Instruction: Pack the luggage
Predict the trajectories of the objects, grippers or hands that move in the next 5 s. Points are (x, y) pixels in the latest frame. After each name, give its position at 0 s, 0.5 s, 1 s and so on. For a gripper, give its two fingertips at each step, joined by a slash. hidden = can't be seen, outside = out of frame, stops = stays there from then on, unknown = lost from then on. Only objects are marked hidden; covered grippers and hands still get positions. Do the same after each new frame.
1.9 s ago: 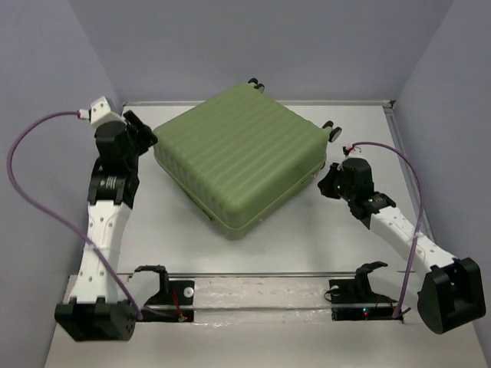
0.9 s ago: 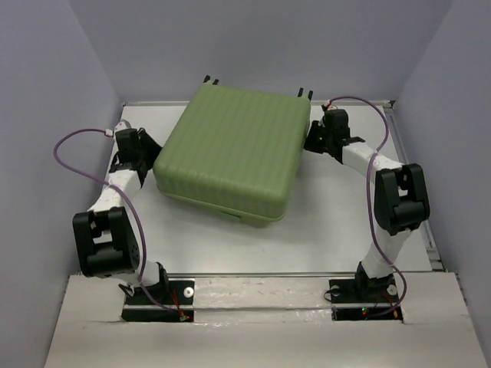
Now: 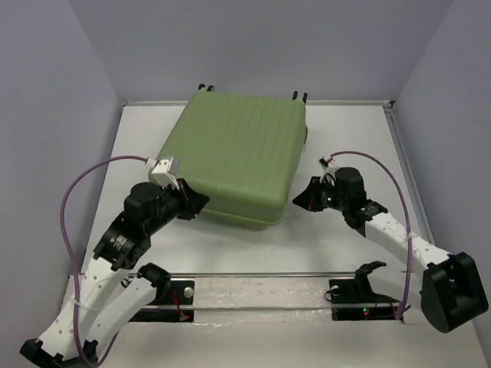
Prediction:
green hard-shell suitcase: (230, 157) (230, 157) (232, 152) (232, 150) (232, 150) (232, 149) (236, 144) (238, 144) (238, 143) (248, 143) (281, 155)
robot's left gripper: (207, 197)/(208, 197) (214, 213)/(215, 213) (204, 189)/(206, 189) (222, 205)/(223, 205) (255, 218)/(256, 218) (259, 212)/(261, 213) (261, 205)/(262, 206) (210, 167)/(224, 165) (139, 151)/(147, 143) (155, 148)/(162, 142) (197, 166)/(207, 163)
robot's right gripper: (292, 200)/(292, 200) (289, 199)/(289, 199) (283, 204)/(289, 200) (279, 200)/(284, 196) (276, 198)/(278, 196) (272, 210)/(272, 210) (262, 221)/(262, 221) (258, 222)/(258, 222) (253, 224)/(253, 224) (244, 213)/(244, 213) (208, 205)/(208, 205)

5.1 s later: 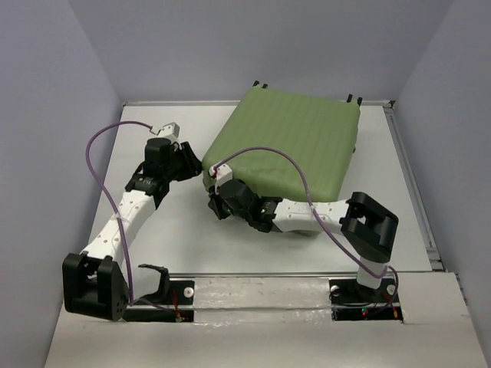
green hard-shell suitcase: (283, 158) (283, 158) (268, 154) (250, 149) (232, 144) (234, 140) stops
robot's left gripper: (195, 168)/(205, 165) (193, 167)/(204, 164) (189, 158)/(199, 153) (196, 184)/(206, 179) (204, 206)/(214, 204) (216, 188)/(232, 186) (146, 132)/(166, 116) (149, 145)/(160, 127) (155, 137)/(161, 120) (150, 122)/(153, 110) (144, 106)/(150, 93)
robot's right gripper: (206, 207)/(207, 206) (270, 164)/(270, 164) (364, 150)/(364, 150) (327, 128)/(327, 128) (278, 100)/(294, 106) (286, 123)/(292, 121) (281, 209)/(287, 205) (276, 218)/(287, 208) (277, 219)/(287, 209) (276, 222)/(288, 211) (272, 221)/(283, 213)

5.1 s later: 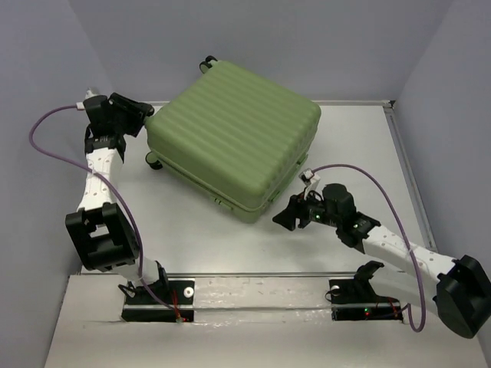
robot's left gripper: (145, 118)/(151, 106) (147, 129)/(152, 117) (149, 129)/(154, 117) (138, 127)/(149, 108) (161, 161)/(174, 151) (219, 216)/(230, 214) (234, 212)/(246, 211) (234, 211)/(245, 211) (240, 211)/(250, 211) (244, 208)/(253, 208) (239, 204)/(256, 205)
robot's right gripper: (272, 218)/(280, 213) (268, 211)/(274, 206) (265, 214)/(271, 209) (259, 210)/(265, 204) (260, 209)/(265, 205) (262, 209)/(265, 207) (258, 211)/(263, 206) (258, 209)/(258, 209) (252, 217)/(252, 217) (248, 216)/(248, 216) (238, 221)/(238, 221)

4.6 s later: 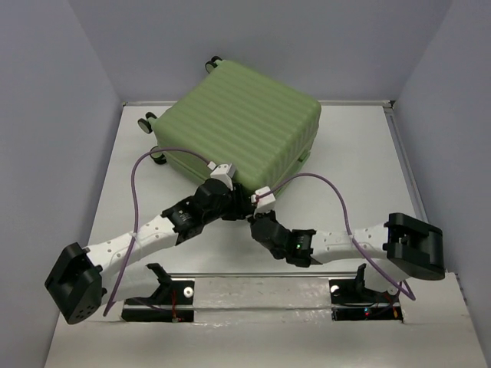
green hard-shell suitcase: (237, 135) (237, 133) (238, 132) (238, 131) (238, 131) (238, 131) (236, 134) (233, 140) (233, 146) stops
robot's left gripper: (243, 207)/(254, 207) (239, 202)/(260, 203) (173, 135)/(191, 122) (143, 138)/(155, 119) (149, 122)/(156, 102) (153, 115)/(156, 99) (153, 115)/(154, 103) (143, 141)/(146, 129) (147, 162)/(150, 150) (147, 163)/(151, 151) (150, 165)/(154, 153)
robot's right gripper: (246, 216)/(246, 216) (238, 222)/(238, 222) (220, 256)/(220, 256) (222, 257)/(222, 257) (223, 258)/(223, 258) (228, 254)/(234, 249) (253, 217)/(268, 211) (277, 194)/(292, 190) (286, 212)/(300, 206) (275, 214)/(286, 210) (280, 204)/(289, 203)

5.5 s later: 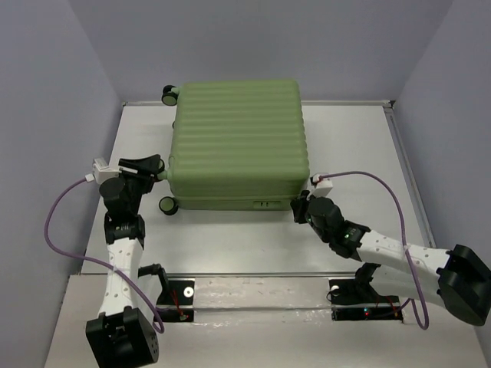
green hard-shell suitcase: (237, 146) (250, 153) (263, 161) (263, 161) (265, 160) (262, 155) (241, 141) stops
robot's left gripper: (154, 167)/(159, 156) (168, 171)/(174, 159) (176, 176)/(183, 166) (176, 176)/(183, 166) (177, 177)/(185, 168) (190, 183)/(200, 176) (231, 197)/(243, 199) (239, 192)/(252, 193) stops
robot's right gripper: (292, 201)/(292, 201) (228, 220)/(228, 220) (212, 226)/(212, 226) (218, 228)/(218, 228) (356, 150)/(356, 150) (324, 136)/(324, 136) (274, 88)/(290, 92) (285, 183)/(286, 181) (274, 209)/(280, 204) (266, 208)/(271, 202) (263, 205)/(263, 205)

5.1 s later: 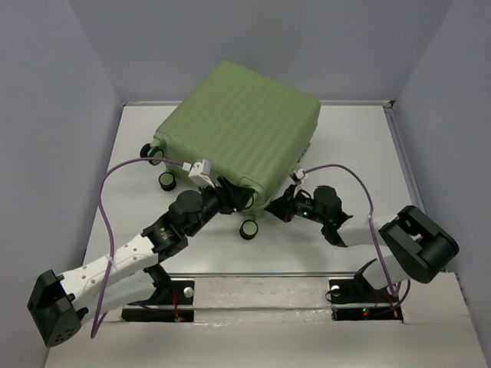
green hard-shell suitcase: (239, 139) (241, 136) (243, 133) (241, 132) (240, 134) (240, 134) (240, 134) (243, 134) (248, 135) (254, 137) (257, 138)
robot's left gripper: (242, 190)/(254, 190) (254, 186)/(266, 185) (265, 188)/(277, 186) (234, 151)/(259, 149) (131, 176)/(158, 163) (138, 163)/(166, 156) (138, 156)/(165, 152) (143, 154)/(164, 151) (172, 172)/(192, 172) (216, 188)/(220, 189) (170, 157)/(198, 154)
robot's right gripper: (262, 206)/(262, 206) (252, 215)/(252, 215) (240, 202)/(240, 202) (246, 205)/(246, 205) (242, 208)/(242, 208) (239, 209)/(239, 209) (238, 210)/(238, 210) (238, 210)/(238, 210) (259, 206)/(259, 206) (291, 204)/(292, 204) (282, 210)/(303, 202)

